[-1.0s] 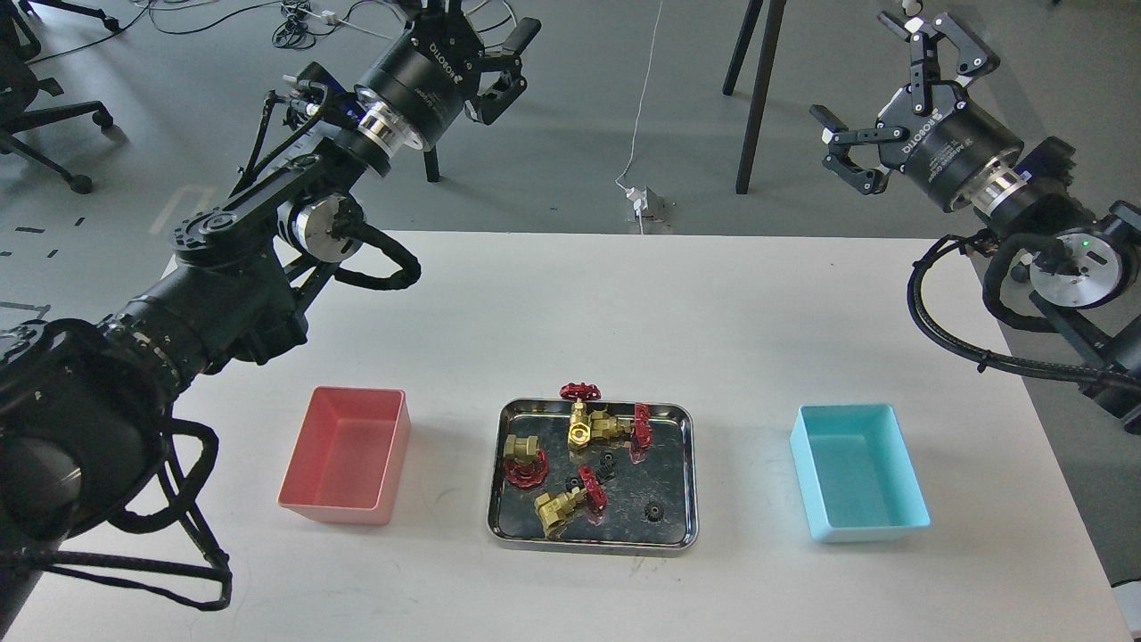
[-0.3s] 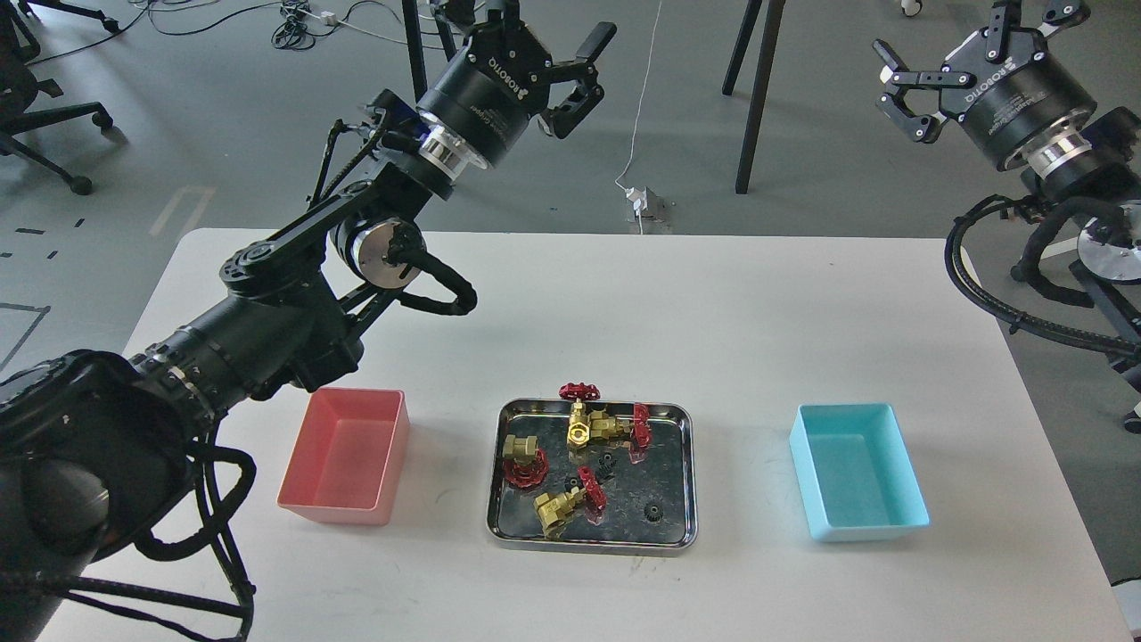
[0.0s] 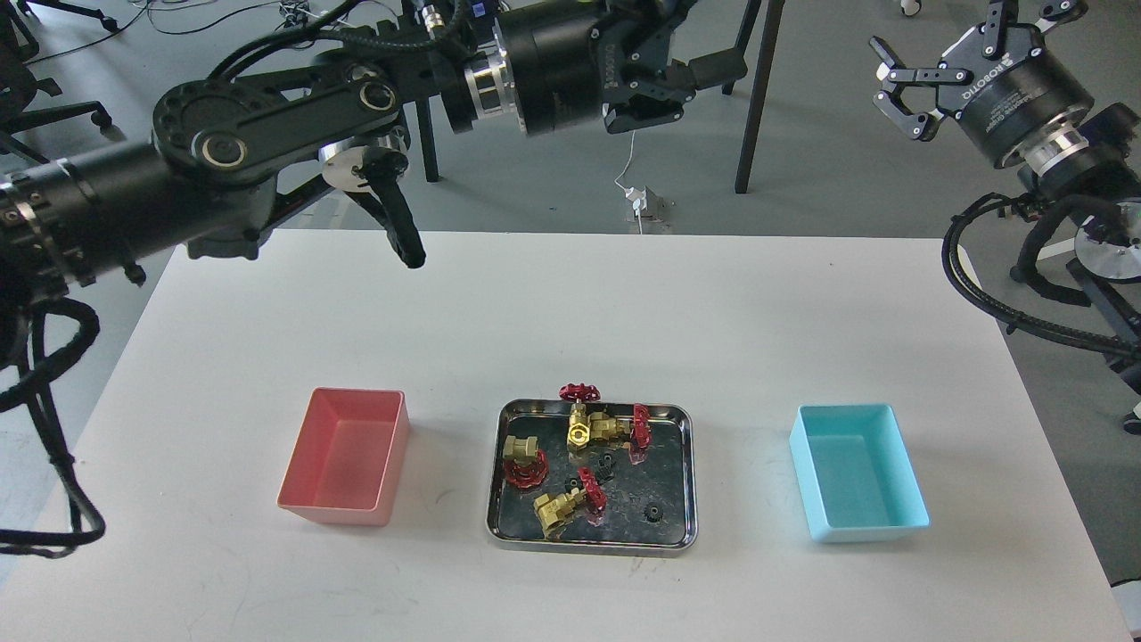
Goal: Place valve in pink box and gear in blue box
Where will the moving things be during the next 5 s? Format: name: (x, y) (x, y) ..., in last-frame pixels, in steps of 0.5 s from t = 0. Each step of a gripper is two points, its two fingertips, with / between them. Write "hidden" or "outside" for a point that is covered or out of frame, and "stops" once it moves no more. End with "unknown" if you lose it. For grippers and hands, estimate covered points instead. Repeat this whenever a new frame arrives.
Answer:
brass valve with red handwheel: (524, 460) (524, 460) (524, 460) (524, 460) (524, 460) (525, 442) (465, 348) (358, 388) (344, 421) (354, 437) (361, 438)
robot's left gripper: (765, 46)/(719, 120) (522, 408)/(509, 336) (522, 457)/(510, 393) (518, 479)/(507, 427) (527, 466)/(521, 437) (526, 447)/(524, 439) (459, 343)/(455, 335) (357, 389)/(353, 381) (339, 421)/(335, 414) (351, 449)/(340, 426) (368, 434)/(343, 389)
robot's right gripper: outside/(873, 43) outside/(875, 66) outside/(822, 46) outside/(821, 62) outside/(823, 73) (887, 8)/(826, 85) outside outside outside/(828, 18) outside/(831, 35) outside/(820, 45)

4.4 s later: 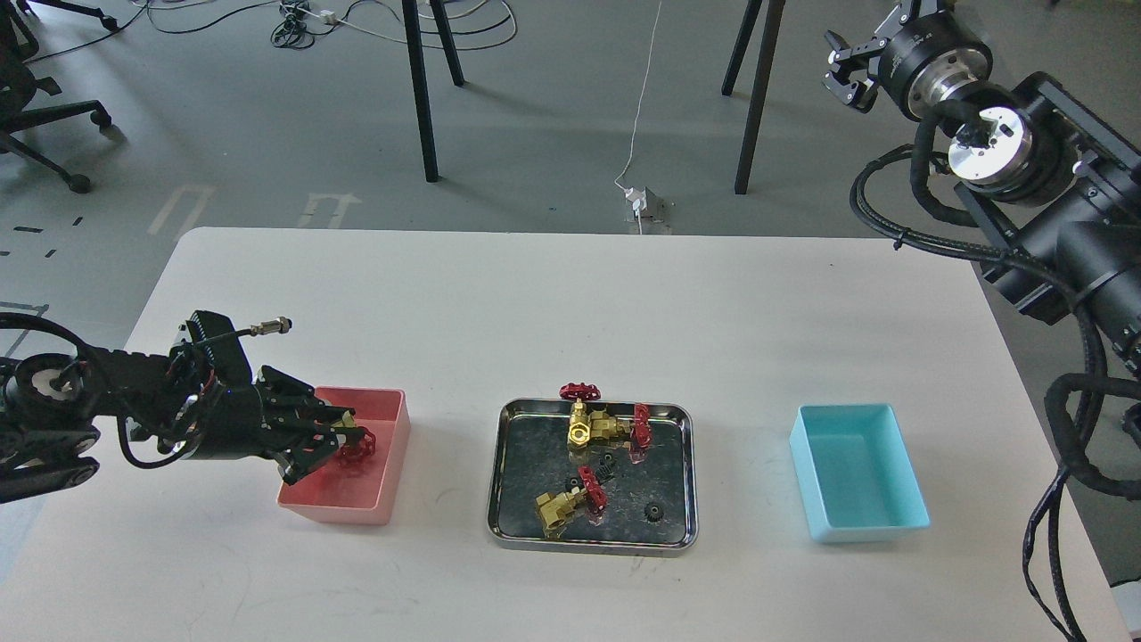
small black gear: (654, 510) (654, 510) (654, 510) hidden (654, 510) hidden hidden hidden hidden hidden (765, 421)
robot's left gripper: (348, 444)/(341, 429) (360, 453)/(338, 409) (378, 49)/(345, 72) outside outside/(488, 2) outside/(509, 30) outside/(508, 43) outside/(509, 52) outside/(509, 55) outside/(508, 59) outside/(517, 66)
robot's right gripper: outside/(830, 32) outside/(830, 40) (673, 160)/(725, 189) (637, 482)/(670, 429) (650, 482)/(666, 439) (633, 533)/(651, 490) (640, 532)/(657, 492) (642, 529)/(657, 493) (641, 527)/(652, 500) (656, 521)/(661, 511) (656, 452)/(662, 442)

